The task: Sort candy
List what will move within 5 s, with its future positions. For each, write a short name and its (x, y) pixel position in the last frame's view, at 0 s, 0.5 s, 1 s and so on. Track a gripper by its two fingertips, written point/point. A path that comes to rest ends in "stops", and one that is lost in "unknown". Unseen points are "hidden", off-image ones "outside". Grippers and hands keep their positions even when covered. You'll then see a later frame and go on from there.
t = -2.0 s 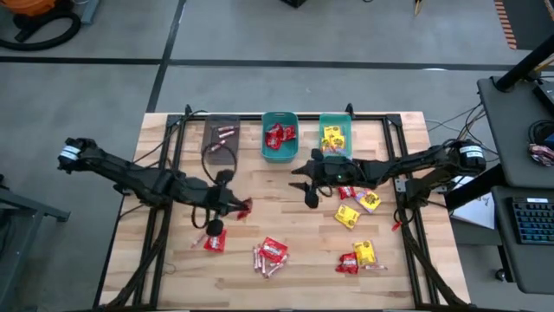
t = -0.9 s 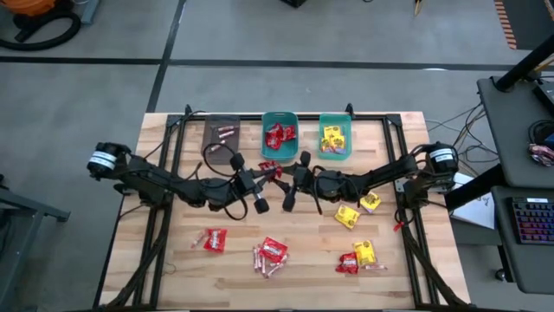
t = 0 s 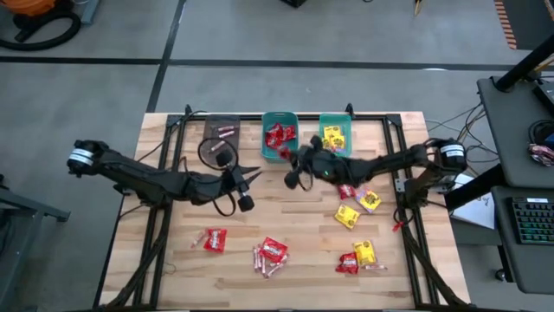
red candy packet: (284, 153) (280, 134) (277, 146) stops
pink candy roll: (198, 240) (198, 240) (198, 240) (198, 240) hidden hidden hidden (228, 195) hidden hidden hidden
robot's left gripper: (259, 168)/(261, 171) (240, 173)/(241, 176) (235, 195)/(236, 198) (219, 224)/(219, 231) (190, 236)/(193, 246) (194, 234)/(197, 242) (201, 235)/(201, 236) (223, 206)/(223, 207) (224, 138)/(225, 139) (223, 140)/(224, 142) (222, 141)/(225, 145)
robot's right gripper: (284, 151)/(284, 151) (283, 141)/(283, 141) (282, 144)/(286, 139) (277, 162)/(280, 155) (278, 178)/(280, 170) (278, 178)/(280, 170) (280, 180)/(282, 172) (291, 181)/(293, 172) (294, 184)/(296, 176) (294, 187)/(296, 179) (295, 189)/(298, 182)

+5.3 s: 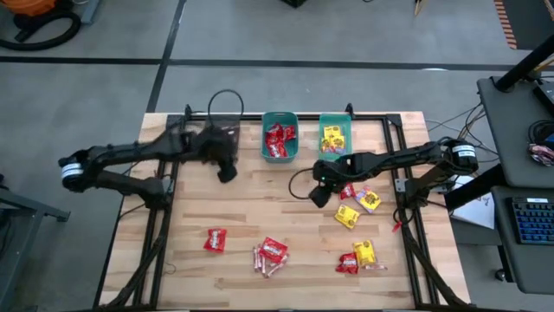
red candy packet: (345, 189) (345, 189) (345, 188) (332, 184) (310, 175) (289, 152) (277, 139) (276, 143) (276, 147) stops
robot's left gripper: (235, 155)/(237, 159) (238, 174)/(239, 179) (239, 174)/(240, 179) (240, 174)/(240, 180) (240, 174)/(240, 180) (239, 181)/(240, 186) (239, 189)/(239, 193) (239, 189)/(239, 194) (231, 206)/(232, 210) (231, 205)/(232, 210) (239, 198)/(239, 203)
robot's right gripper: (318, 194)/(324, 189) (340, 191)/(347, 187) (337, 192)/(342, 188) (337, 187)/(337, 187) (306, 175)/(306, 175) (288, 150)/(288, 150) (278, 136)/(278, 135) (276, 142)/(279, 138) (276, 164)/(279, 157) (302, 206)/(305, 200) (321, 216)/(325, 209)

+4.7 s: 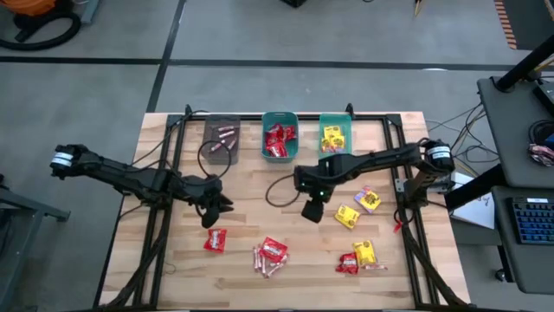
yellow candy packet: (347, 216) (347, 216) (347, 216) (347, 216) (345, 216) (311, 211) (291, 218) (283, 224) (279, 218) (279, 205) (279, 191)
robot's left gripper: (232, 205)/(233, 209) (241, 193)/(241, 199) (244, 189)/(244, 195) (244, 177)/(245, 184) (250, 179)/(251, 185) (255, 202)/(253, 209) (264, 201)/(260, 214) (277, 216)/(272, 229) (273, 221)/(272, 222) (263, 198)/(263, 198) (268, 191)/(268, 191)
robot's right gripper: (310, 212)/(313, 206) (330, 216)/(334, 210) (343, 220)/(348, 213) (338, 224)/(343, 216) (339, 217)/(340, 215) (308, 210)/(308, 210) (293, 220)/(293, 220) (279, 227)/(279, 227) (279, 223)/(278, 222) (278, 202)/(278, 192) (274, 187)/(278, 175)

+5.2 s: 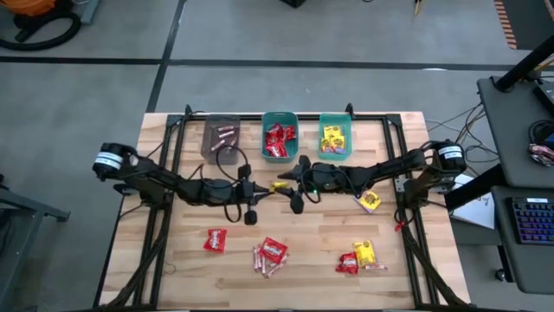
yellow candy packet: (280, 185) (280, 187) (292, 170) (327, 135) (332, 129) stops
robot's left gripper: (274, 192)/(274, 192) (273, 191)/(273, 191) (269, 190)/(269, 192) (260, 183)/(261, 187) (250, 183)/(250, 186) (248, 186)/(248, 190) (245, 197)/(245, 200) (239, 218)/(240, 220) (213, 233)/(215, 235) (209, 238)/(213, 242) (207, 236)/(214, 244)
robot's right gripper: (275, 188)/(278, 177) (277, 189)/(277, 186) (283, 181)/(283, 181) (336, 127)/(336, 127) (331, 127)/(333, 126) (329, 119)/(336, 117) (312, 156)/(316, 152) (317, 202)/(320, 195) (322, 221)/(325, 212) stops

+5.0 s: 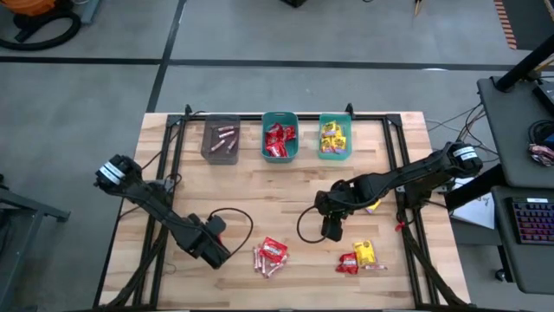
red candy packet: (216, 240) (216, 241) (242, 218) (267, 186) (279, 173) (279, 173) (279, 172) (279, 172) (279, 172) (279, 174) (280, 180)
robot's left gripper: (207, 236)/(214, 244) (216, 241)/(216, 242) (242, 222)/(242, 222) (270, 173)/(270, 173) (276, 137)/(276, 137) (272, 154)/(272, 154) (258, 162)/(258, 162) stops
robot's right gripper: (324, 225)/(326, 216) (324, 224)/(326, 214) (312, 224)/(313, 214) (309, 203)/(310, 193) (310, 199)/(311, 189) (297, 188)/(302, 181) (292, 186)/(298, 181) (283, 179)/(290, 174) (281, 177)/(288, 172) (283, 179)/(285, 177) (284, 183)/(284, 183)

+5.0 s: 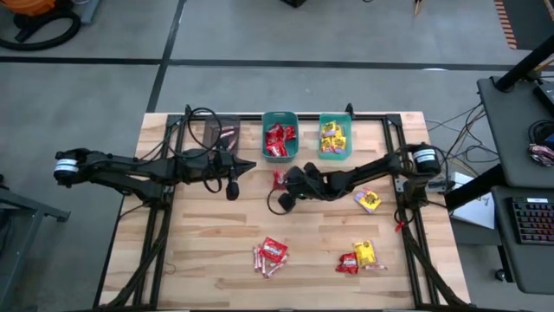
red candy packet: (280, 180) (278, 160) (284, 122) (285, 128) stops
robot's left gripper: (255, 164)/(255, 164) (249, 162)/(249, 162) (237, 146)/(237, 146) (241, 156)/(241, 156) (259, 218)/(259, 218) (259, 249)/(259, 251) (253, 250)/(258, 256) (254, 251)/(258, 256) (249, 249)/(254, 254) (245, 247)/(250, 253) (251, 251)/(256, 256)
robot's right gripper: (284, 183)/(284, 183) (283, 159)/(283, 159) (286, 125)/(287, 125) (289, 122)/(295, 116) (303, 189)/(305, 180) (314, 214)/(314, 205) stops

